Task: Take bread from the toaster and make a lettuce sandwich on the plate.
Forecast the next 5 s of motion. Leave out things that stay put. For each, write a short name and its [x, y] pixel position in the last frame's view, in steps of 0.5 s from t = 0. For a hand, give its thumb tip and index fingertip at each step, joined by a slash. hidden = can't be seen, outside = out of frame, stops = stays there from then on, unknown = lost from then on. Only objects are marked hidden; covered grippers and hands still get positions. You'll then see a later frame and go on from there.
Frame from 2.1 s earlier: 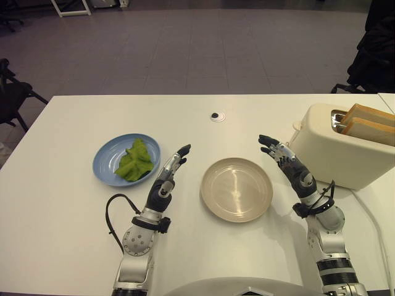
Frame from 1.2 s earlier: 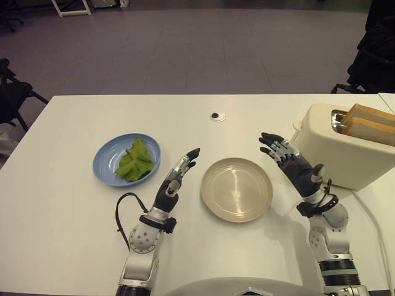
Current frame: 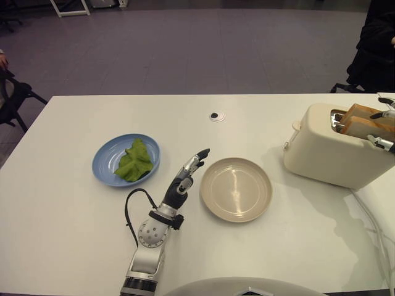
bread slice: [365, 139] [365, 139] [368, 133] [334, 111] [248, 179] [236, 189] stops
green lettuce leaf: [135, 162] [135, 162] [135, 162] [135, 162] [135, 162] [135, 162] [136, 161] [151, 161] [184, 166] [217, 170] [237, 176]
hand on the left: [183, 187]/[209, 149] [183, 187]/[209, 149] [183, 187]/[209, 150] [182, 188]/[208, 150] [182, 187]/[208, 149] [171, 173]/[183, 138] [150, 159]/[139, 132] [153, 173]/[145, 149] [182, 174]/[181, 148] [211, 175]/[217, 146] [224, 177]/[234, 143]
hand on the right: [368, 137]/[371, 117] [362, 138]/[366, 120] [373, 126]/[378, 112] outside [260, 155]/[247, 145] [273, 145]/[237, 138] [294, 140]/[245, 127] [297, 144]/[247, 128] [301, 141]/[250, 125] [306, 138]/[253, 122] [318, 132]/[275, 113]

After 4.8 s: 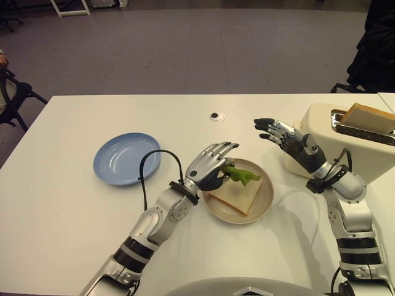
bread slice: [236, 189] [236, 189] [236, 189] [236, 189] [236, 189] [236, 189] [236, 189] [236, 189] [238, 197] [239, 199] [240, 200]
bread slice: [364, 125] [364, 125] [364, 125] [363, 126] [362, 125] [362, 126] [386, 48] [260, 160] [245, 181] [245, 190] [245, 193]
green lettuce leaf: [237, 173] [236, 180] [235, 187] [235, 190] [235, 190] [235, 190] [235, 190] [235, 190] [236, 197] [238, 201] [239, 202]
beige plate: [238, 191] [238, 191] [238, 191] [238, 191] [238, 191] [238, 191] [238, 191] [238, 191] [239, 198] stops
hand on the left: [229, 176]/[238, 145] [217, 177]/[227, 141] [205, 178]/[217, 138] [203, 181]/[216, 139] [205, 182]/[218, 142] [206, 183]/[218, 144] [203, 185]/[215, 142] [200, 186]/[210, 136] [213, 195]/[220, 147] [240, 239]/[246, 190] [245, 251]/[251, 204]
hand on the right: [308, 136]/[255, 120] [333, 125]/[304, 101] [359, 114]/[354, 83] [360, 124]/[371, 100] [353, 126]/[360, 105] [359, 122]/[362, 105] outside [271, 145]/[264, 128] [248, 165]/[246, 150] [239, 175]/[237, 161] [246, 147]/[226, 140]

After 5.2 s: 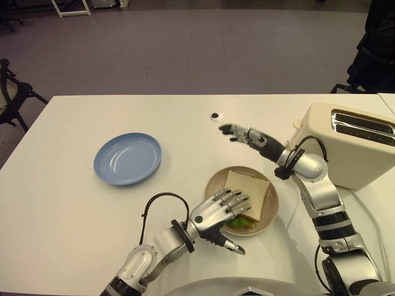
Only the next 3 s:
bread slice: [240, 200] [239, 200] [239, 200] [230, 171] [221, 143] stops
bread slice: [245, 194] [243, 192] [242, 192] [232, 164] [222, 136] stops
green lettuce leaf: [239, 203] [239, 202] [238, 201] [228, 172] [218, 143] stops
beige plate: [241, 200] [241, 200] [240, 200] [231, 172] [221, 143] stops
hand on the left: [244, 253]/[251, 207] [244, 250]/[251, 201] [214, 261]/[217, 255] [210, 223]/[214, 214] [207, 184]/[210, 173] [186, 190]/[206, 160] [165, 195]/[201, 147]
hand on the right: [250, 132]/[221, 128] [305, 168]/[246, 130] [299, 255]/[285, 244] [267, 217]/[259, 206] [235, 179]/[234, 168] [287, 168]/[257, 148] [338, 157]/[280, 128]

